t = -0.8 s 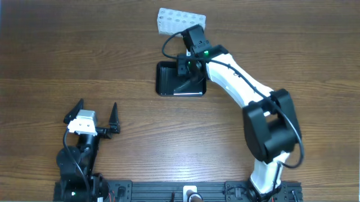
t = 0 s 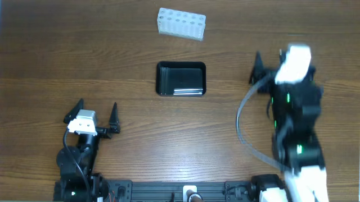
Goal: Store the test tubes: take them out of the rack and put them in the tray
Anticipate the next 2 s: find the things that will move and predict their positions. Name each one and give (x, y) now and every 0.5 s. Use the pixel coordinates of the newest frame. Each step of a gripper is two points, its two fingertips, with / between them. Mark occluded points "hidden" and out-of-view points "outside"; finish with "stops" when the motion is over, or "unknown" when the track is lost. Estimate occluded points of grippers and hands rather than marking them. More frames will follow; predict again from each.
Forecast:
robot's right gripper: (259, 51)/(295, 52) (264, 100)/(298, 105) (259, 101)/(291, 105) stops

